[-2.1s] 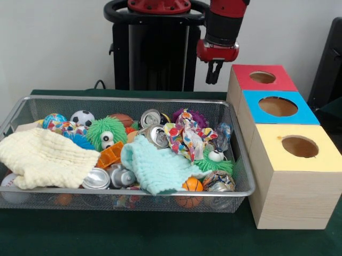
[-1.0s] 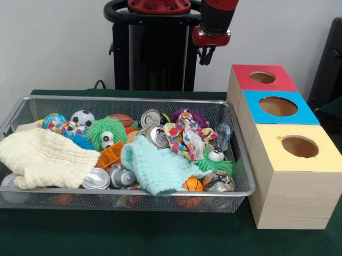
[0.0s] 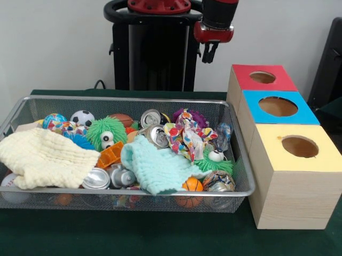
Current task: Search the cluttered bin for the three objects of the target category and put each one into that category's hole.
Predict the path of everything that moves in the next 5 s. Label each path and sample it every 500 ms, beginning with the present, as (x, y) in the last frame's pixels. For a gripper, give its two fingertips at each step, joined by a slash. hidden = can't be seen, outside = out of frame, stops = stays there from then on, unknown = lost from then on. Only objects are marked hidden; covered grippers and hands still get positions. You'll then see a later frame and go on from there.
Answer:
gripper: (205, 61)/(205, 61) (210, 60)/(210, 60) (217, 61)/(217, 61) (230, 68)/(230, 68) (236, 75)/(236, 75) (237, 74)/(237, 74) (234, 72)/(234, 72) (227, 61)/(227, 61) (227, 57)/(227, 57) (228, 55)/(228, 55) (232, 62)/(232, 62)

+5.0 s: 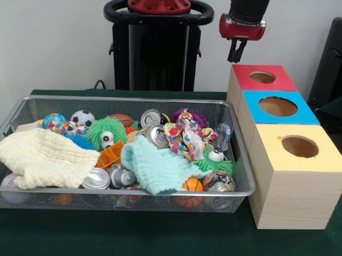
gripper: (231, 61)/(231, 61) (234, 64)/(234, 64) (237, 64)/(237, 64) (248, 54)/(248, 54) (250, 39)/(250, 39) (246, 37)/(246, 37) (217, 42)/(217, 42) (189, 41)/(189, 41) (185, 34)/(185, 34) (189, 31)/(189, 31) (191, 35)/(191, 35)

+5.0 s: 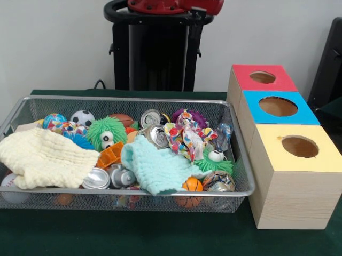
gripper: (192, 37)/(192, 37) (195, 42)/(195, 42) (196, 43)/(196, 43) (189, 46)/(189, 46) (177, 48)/(177, 48) (166, 50)/(166, 50) (157, 46)/(157, 46) (157, 41)/(157, 41) (165, 38)/(165, 38) (179, 37)/(179, 37) (191, 39)/(191, 39)

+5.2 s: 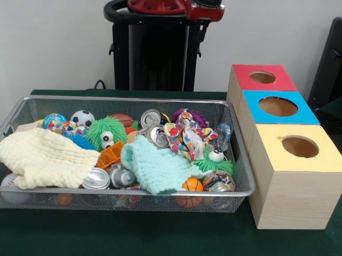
gripper: (197, 40)/(197, 40) (202, 41)/(202, 41) (203, 43)/(203, 43) (190, 45)/(190, 45) (175, 41)/(175, 41) (181, 40)/(181, 40) (191, 41)/(191, 41) (196, 42)/(196, 42) (192, 43)/(192, 43) (190, 39)/(190, 39) (194, 48)/(194, 48)

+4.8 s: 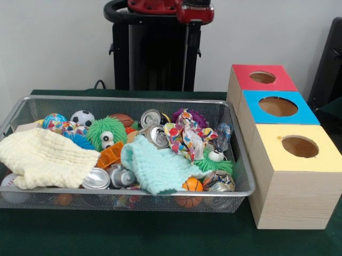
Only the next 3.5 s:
gripper: (191, 44)/(191, 44) (196, 51)/(196, 51) (233, 27)/(233, 27) outside outside (229, 8)/(229, 8) (218, 29)/(218, 29) (206, 48)/(206, 48)

